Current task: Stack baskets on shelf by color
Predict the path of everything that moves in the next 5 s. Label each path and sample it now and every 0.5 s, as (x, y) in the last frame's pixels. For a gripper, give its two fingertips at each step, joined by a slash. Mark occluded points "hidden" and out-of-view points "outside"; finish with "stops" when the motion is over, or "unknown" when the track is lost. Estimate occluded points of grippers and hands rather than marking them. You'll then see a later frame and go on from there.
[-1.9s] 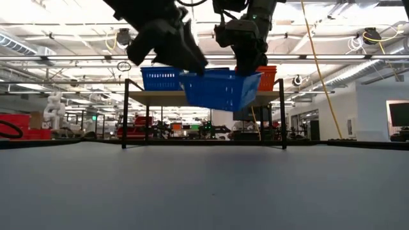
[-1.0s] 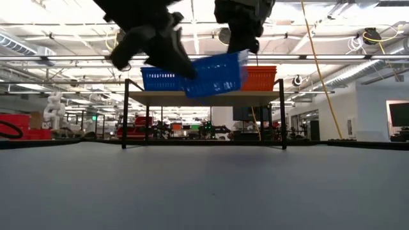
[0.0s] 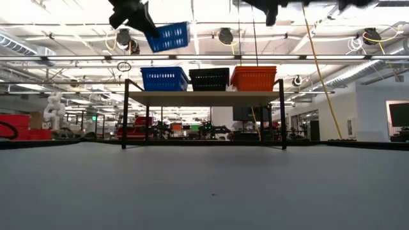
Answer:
blue plastic basket: (167, 37) (166, 59) (167, 63) (166, 68) (164, 77) (165, 77) (167, 77) (169, 78) stops
robot's left gripper: (160, 37)/(160, 37) (156, 57)/(156, 57) (158, 62)/(158, 62) (157, 59)/(156, 63) (158, 43)/(161, 47) (141, 64)/(144, 68) (141, 69)/(146, 72) (162, 52)/(166, 54) (169, 69)/(174, 71) (162, 71)/(166, 74) (159, 73)/(163, 75)
robot's right gripper: outside outside/(241, 6) (242, 1)/(242, 9) (242, 1)/(242, 9) (235, 17)/(236, 24) (235, 14)/(235, 21) stops

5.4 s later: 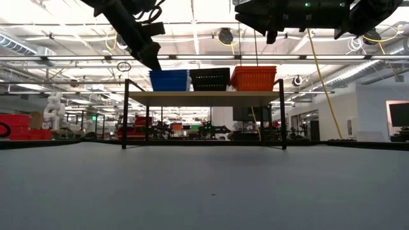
robot's left gripper: (159, 73)/(162, 75) (152, 58)/(157, 60) (180, 43)/(186, 42) (196, 60)/(203, 61) (200, 64)/(205, 67) (196, 60)/(201, 65) (195, 67)/(198, 73) (199, 62)/(203, 68) (191, 54)/(195, 61) (167, 36)/(168, 35) (128, 43)/(128, 43)
robot's right gripper: (235, 11)/(236, 18) (235, 11)/(236, 18) (237, 4)/(237, 11) (245, 0)/(245, 8) (246, 2)/(246, 9) (246, 2)/(246, 9) (246, 1)/(246, 9) (246, 2)/(246, 9) (246, 4)/(246, 11) (260, 17)/(260, 17) (311, 11)/(310, 11)

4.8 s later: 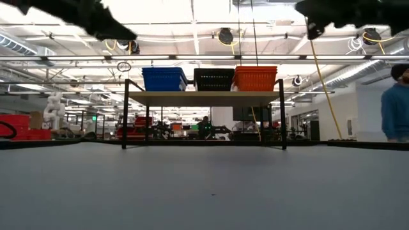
robot's left gripper: (139, 37)/(139, 37) (115, 60)/(115, 60) (109, 73)/(109, 73) (109, 71)/(108, 70) stops
robot's right gripper: (295, 8)/(295, 8) (324, 18)/(324, 18) (313, 58)/(313, 58) stops

